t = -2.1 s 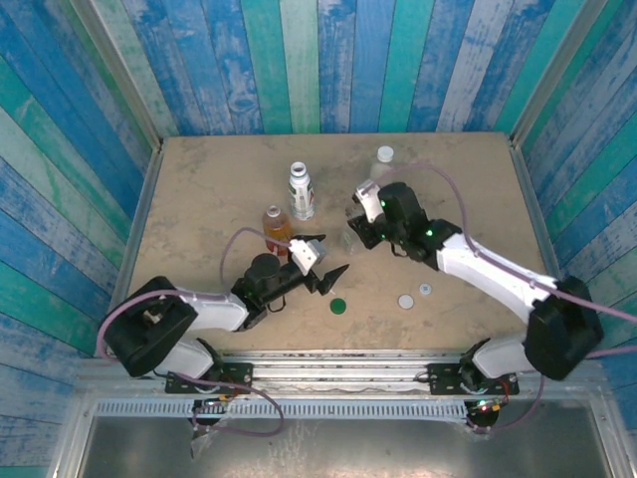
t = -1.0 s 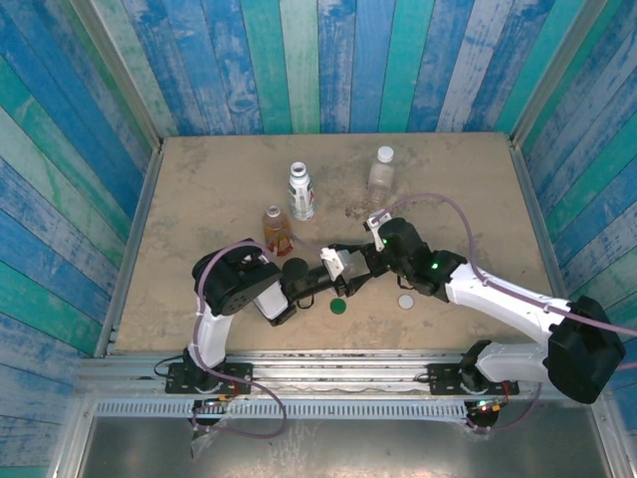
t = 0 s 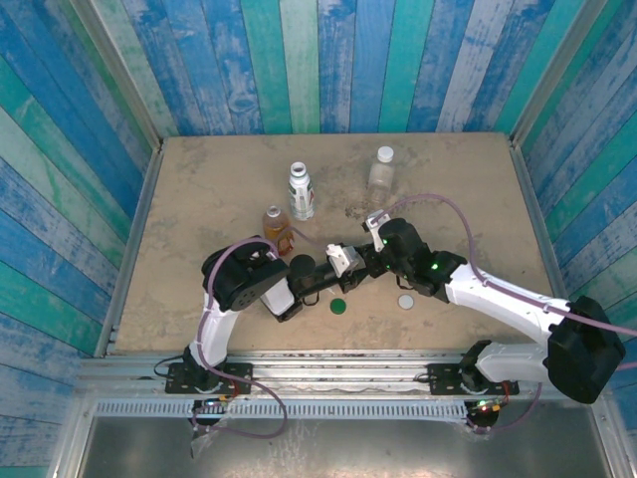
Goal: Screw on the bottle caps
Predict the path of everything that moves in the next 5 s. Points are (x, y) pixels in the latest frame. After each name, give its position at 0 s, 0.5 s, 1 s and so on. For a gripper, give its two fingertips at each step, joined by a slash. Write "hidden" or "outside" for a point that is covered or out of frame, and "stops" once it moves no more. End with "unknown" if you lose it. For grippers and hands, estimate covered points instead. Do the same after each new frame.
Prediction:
white bottle cap: (405, 302) (405, 302) (405, 302) hidden hidden hidden hidden hidden hidden hidden (368, 252)
robot's right gripper: (360, 249)/(372, 243) (363, 243)/(387, 231) (396, 280)/(424, 272) (393, 304)/(414, 297) (394, 303)/(410, 298) (397, 302)/(409, 299) (386, 269)/(399, 265) (367, 250)/(379, 244) (363, 251)/(375, 244) (361, 253)/(375, 244) (363, 247)/(380, 237)

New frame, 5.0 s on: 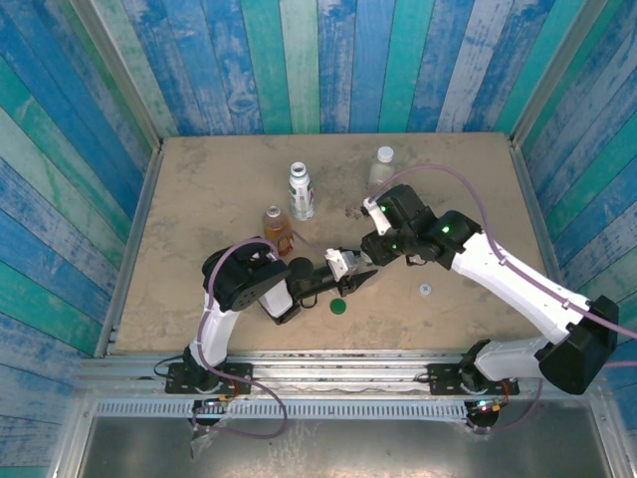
white bottle cap: (368, 252) (369, 251) (370, 251) (370, 252) (356, 305) (345, 341) (343, 343) (343, 343) (345, 341) (365, 312) (361, 293)
robot's left gripper: (367, 254)/(376, 271) (367, 254)/(376, 271) (367, 254)/(375, 270) (368, 254)/(376, 271) (368, 256)/(376, 273) (366, 253)/(375, 269) (366, 252)/(374, 268) (365, 251)/(374, 268) (365, 251)/(374, 268) (358, 252)/(372, 276) (348, 246)/(366, 275)
robot's right gripper: (363, 247)/(380, 237) (372, 248)/(382, 243) (371, 244)/(378, 241) (370, 242)/(374, 240) (389, 275)/(394, 273) (384, 278)/(402, 270) (357, 338)/(369, 320) (348, 341)/(354, 331) (349, 332)/(349, 332) (371, 305)/(371, 305) (391, 279)/(391, 279)

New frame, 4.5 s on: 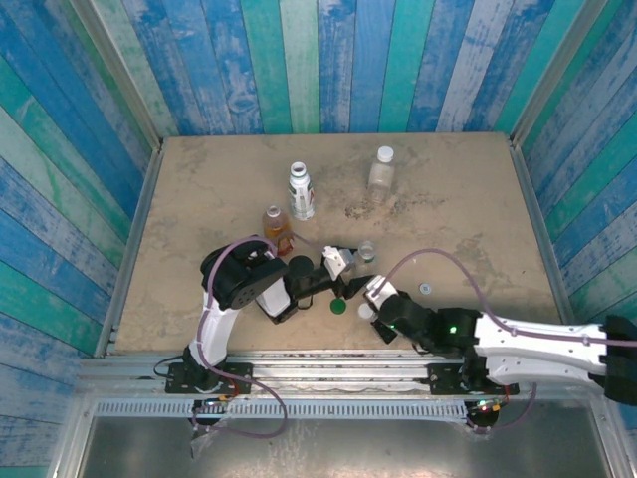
white bottle cap: (365, 312) (361, 293) (357, 275) (353, 257) (349, 243) (345, 230) (342, 218) (347, 215) (352, 211) stops
robot's left gripper: (358, 252)/(372, 276) (348, 246)/(366, 275) (340, 246)/(352, 269) (348, 254)/(352, 262) (349, 258)/(351, 260) (337, 245)/(340, 249) (336, 217)/(341, 221) (348, 214)/(351, 219) (350, 213)/(353, 217) stops
robot's right gripper: (371, 304)/(371, 304) (391, 279)/(391, 278) (375, 258)/(375, 258) (361, 252)/(361, 251) (358, 251)/(358, 251) (352, 243)/(374, 233) (364, 219)/(377, 226) (355, 204)/(366, 214) (359, 204)/(364, 209) (360, 199)/(364, 205) (356, 200)/(359, 205)

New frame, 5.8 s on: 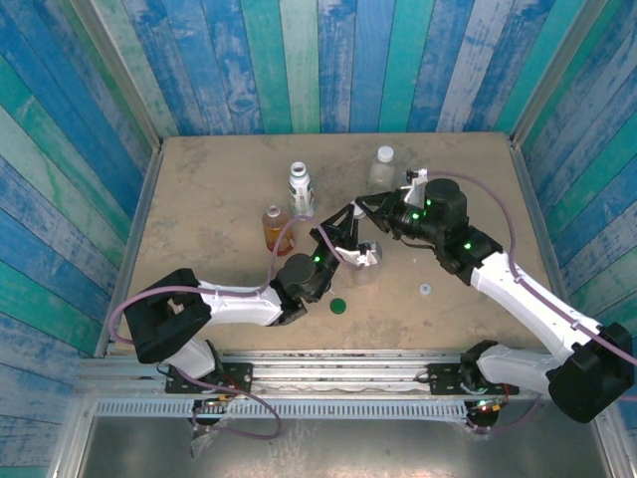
white bottle cap: (357, 208) (360, 206) (394, 215) (403, 248) (393, 260) stops
robot's left gripper: (352, 207)/(355, 212) (351, 206)/(362, 224) (329, 211)/(353, 236) (331, 244)/(356, 273) (328, 243)/(355, 269) (329, 245)/(355, 271) (338, 251)/(360, 279) (345, 240)/(364, 268) (359, 243)/(374, 273) (360, 242)/(376, 271) (365, 252)/(374, 269)
robot's right gripper: (358, 201)/(359, 204) (362, 198)/(363, 200) (408, 202)/(409, 205) (404, 246)/(406, 247) (393, 257)/(396, 259) (395, 254)/(403, 259) (402, 243)/(425, 249) stops

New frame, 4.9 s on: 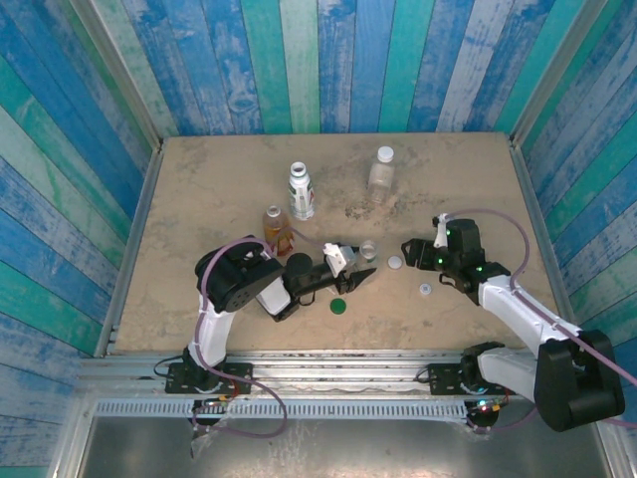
clear plastic bottle: (364, 263) (359, 269) (353, 275) stops
white bottle cap: (395, 262) (395, 262) hidden hidden hidden hidden hidden (359, 263) hidden hidden hidden
robot's left gripper: (364, 250)/(374, 269) (358, 259)/(366, 277) (354, 264)/(362, 282) stops
robot's right gripper: (404, 247)/(430, 250) (400, 249)/(426, 249) (383, 262)/(409, 256) (388, 264)/(404, 260) (390, 263)/(403, 260) (390, 251)/(403, 248) (364, 249)/(377, 242) (353, 265)/(365, 258) (352, 265)/(364, 256) stops

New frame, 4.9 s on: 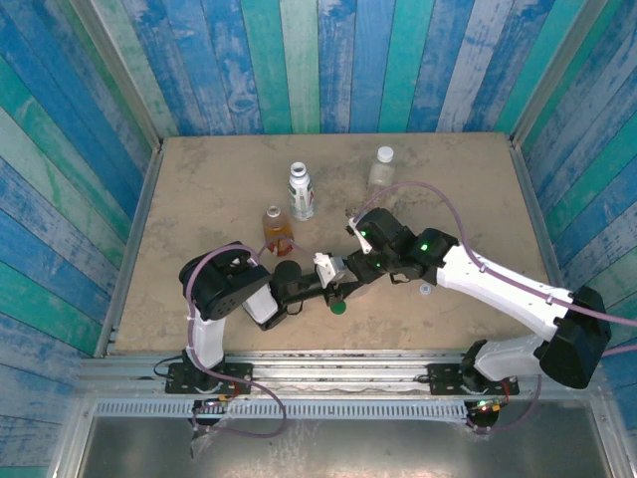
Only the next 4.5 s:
robot's left gripper: (357, 265)/(364, 282) (357, 265)/(364, 282) (357, 265)/(364, 282) (357, 265)/(365, 282) (358, 265)/(365, 282) (358, 265)/(365, 282) (358, 265)/(365, 282) (358, 269)/(363, 288) (358, 276)/(362, 296) (359, 277)/(362, 297)
robot's right gripper: (349, 266)/(367, 256) (358, 253)/(374, 245) (361, 252)/(370, 247) (362, 253)/(365, 252) (367, 272)/(370, 271) (364, 250)/(369, 248) (369, 270)/(373, 269) (380, 272)/(395, 246) (370, 286)/(372, 261) (366, 288)/(366, 269)

